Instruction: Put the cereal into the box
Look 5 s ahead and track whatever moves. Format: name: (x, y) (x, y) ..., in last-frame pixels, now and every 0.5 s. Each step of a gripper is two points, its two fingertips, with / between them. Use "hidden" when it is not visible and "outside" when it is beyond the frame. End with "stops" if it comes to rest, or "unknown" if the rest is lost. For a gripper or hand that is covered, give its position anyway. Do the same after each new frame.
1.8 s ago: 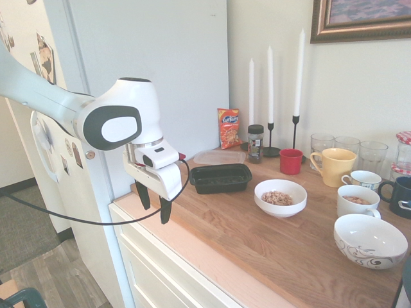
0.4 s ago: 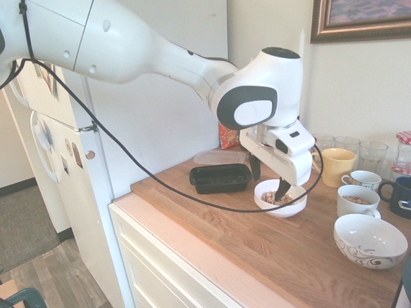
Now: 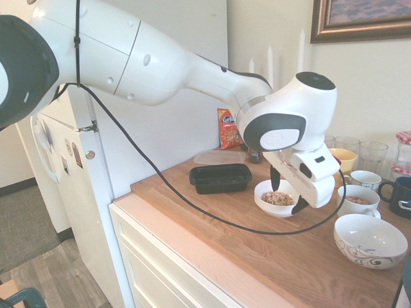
plain white bowl: (281, 198) (281, 198) (281, 198) (280, 197) (277, 196) (275, 194) (274, 193) (273, 195) (272, 181) (262, 161) (249, 154)
robot gripper: (275, 191)/(293, 214) (285, 199)/(302, 221) (282, 202)/(297, 224) (281, 205)/(292, 223) (283, 206)/(287, 217) (283, 205)/(286, 214) (283, 203)/(287, 211) (286, 198)/(290, 208) (287, 182)/(291, 191) (277, 159)/(282, 167) (262, 151)/(267, 158)

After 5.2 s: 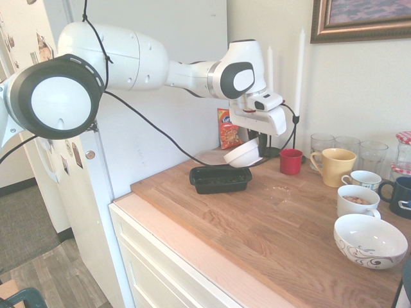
plain white bowl: (244, 153) (239, 152) (235, 155) (238, 153) (240, 151) (240, 149) (240, 148) (240, 148) (240, 150) (241, 150) (244, 146)
cereal: hidden hidden hidden hidden (232, 166) (231, 170) (229, 175) stops
robot gripper: (256, 150)/(261, 157) (252, 147)/(257, 155) (246, 148)/(252, 155) (247, 144)/(253, 148) (248, 139)/(255, 142) (247, 136)/(254, 138) (244, 134)/(251, 134) (242, 133)/(249, 133) (241, 135)/(248, 133) (241, 134)/(248, 133) (248, 132)/(255, 132)

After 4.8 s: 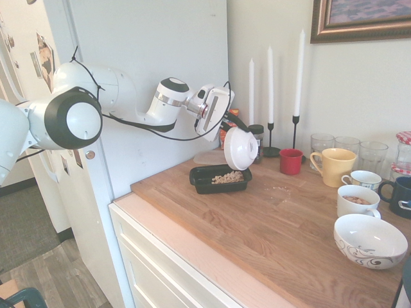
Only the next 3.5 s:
plain white bowl: (241, 148) (249, 142) (252, 153) (255, 164) (258, 175) (263, 191) (268, 199) (271, 200)
robot gripper: (242, 133)/(249, 132) (258, 130)/(265, 133) (261, 146)/(268, 151) (265, 162)/(271, 169) (269, 178)/(274, 187) (273, 196)/(277, 206) (277, 205)/(282, 216) (280, 208)/(286, 222)

